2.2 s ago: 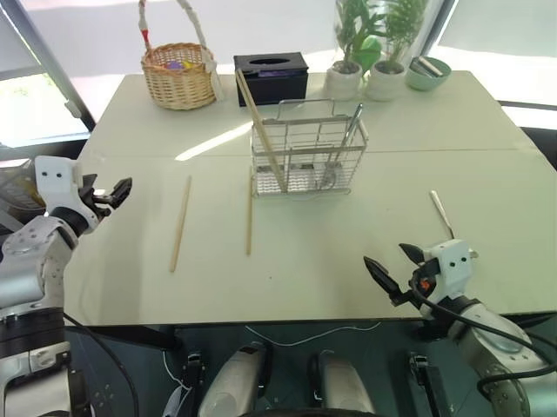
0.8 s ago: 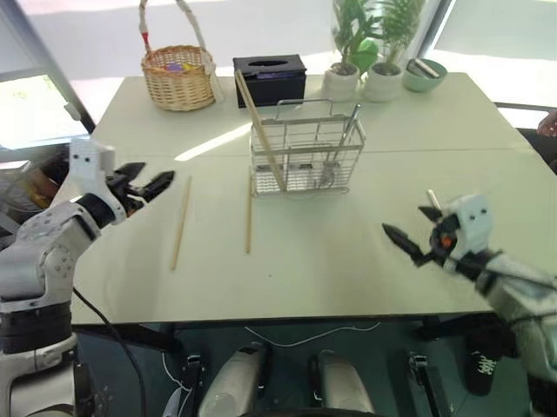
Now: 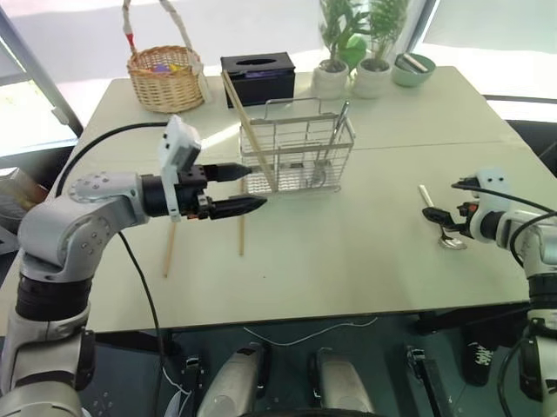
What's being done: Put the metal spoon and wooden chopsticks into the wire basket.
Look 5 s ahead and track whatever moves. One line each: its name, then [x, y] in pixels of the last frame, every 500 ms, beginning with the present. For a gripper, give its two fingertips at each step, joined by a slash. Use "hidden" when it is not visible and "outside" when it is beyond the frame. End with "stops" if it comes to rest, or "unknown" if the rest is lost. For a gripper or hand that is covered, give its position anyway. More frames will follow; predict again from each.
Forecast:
metal spoon: [440, 220] [441, 219] [421, 139] [368, 84] [325, 84] [323, 101] [331, 125] [338, 124] [345, 124] stops
wooden chopstick: [172, 228] [172, 228] [169, 229] [167, 229] [167, 229] [167, 229] [168, 229] [174, 226] [179, 223] [179, 222] [185, 156]
left gripper: [267, 200]/[252, 170] [268, 200]/[254, 170] [263, 179]/[246, 151] [259, 164]/[239, 137] [257, 161]/[236, 134] [254, 156]/[233, 130] [247, 158]/[226, 136] [214, 190]/[194, 180] [192, 206]/[175, 204] [188, 200]/[178, 198] [190, 119]/[185, 118]
right gripper: [422, 211]/[456, 185] [430, 214]/[446, 202] [415, 135]/[423, 131] [363, 82]/[371, 79] [320, 79]/[327, 76] [322, 72]/[336, 69] [343, 83]/[364, 76] [348, 183]/[363, 166] [350, 246]/[361, 223] stops

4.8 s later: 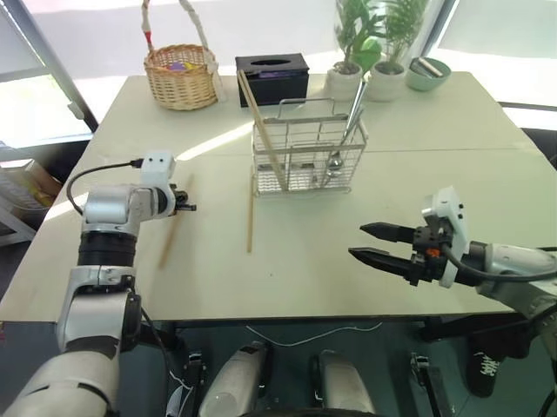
wooden chopstick: [177, 221] [198, 59] [241, 67] [260, 74] [265, 89] [255, 114] [242, 143] [239, 147] [236, 147] [236, 147] [233, 134]
left gripper: [187, 197]/[181, 196] [195, 2]/[190, 0] [245, 32]/[239, 29] [268, 51]/[262, 47] [273, 69]/[267, 65] [280, 76]/[261, 69] [288, 83]/[252, 73] [239, 138]/[213, 110] [253, 166]/[233, 140] [247, 174]/[226, 149] [237, 156]/[227, 147]
right gripper: [348, 249]/[359, 228] [352, 246]/[366, 223] [372, 199]/[391, 179] [381, 180]/[403, 161] [381, 182]/[402, 163] [378, 182]/[400, 164] [377, 181]/[398, 164] [378, 186]/[399, 169] [378, 187]/[399, 172] [380, 187]/[402, 172] [382, 185]/[404, 171]

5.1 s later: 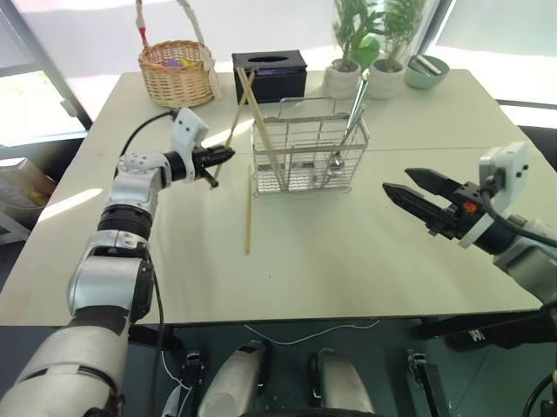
wooden chopstick: [232, 131] [225, 50] [283, 68] [287, 123] [277, 124] [266, 125] stops
left gripper: [235, 152]/[227, 147] [239, 60]/[232, 56] [294, 77]/[284, 75] [314, 108]/[289, 95] [288, 125]/[262, 115] [258, 142]/[238, 139] [267, 142]/[245, 138] [279, 124]/[249, 119] [265, 186]/[238, 170] [264, 215]/[242, 207] [260, 214]/[241, 207]
right gripper: [382, 184]/[404, 170] [384, 182]/[406, 169] [382, 184]/[405, 170] [386, 182]/[409, 168] [385, 182]/[408, 169] [382, 185]/[405, 172] [380, 191]/[403, 178] [380, 191]/[402, 178] [379, 193]/[400, 180] [375, 191]/[397, 179] [369, 203]/[390, 189]

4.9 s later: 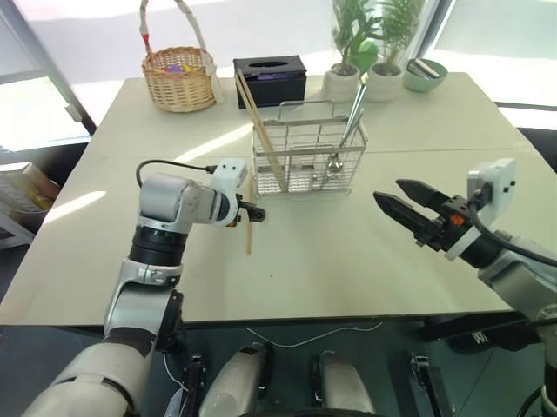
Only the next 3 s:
wooden chopstick: [250, 209] [242, 210] [241, 208] [208, 113] [259, 37] [279, 71] [282, 125]
left gripper: [264, 215]/[241, 207] [245, 208]/[239, 206] [244, 205]/[239, 203] [211, 124]/[205, 121] [264, 35]/[257, 32] [295, 50]/[277, 43] [319, 69]/[283, 56]
right gripper: [373, 193]/[395, 181] [352, 243]/[369, 223] [352, 245]/[369, 225] [365, 222]/[384, 203] [372, 205]/[391, 188] [375, 199]/[397, 184] [379, 195]/[402, 182]

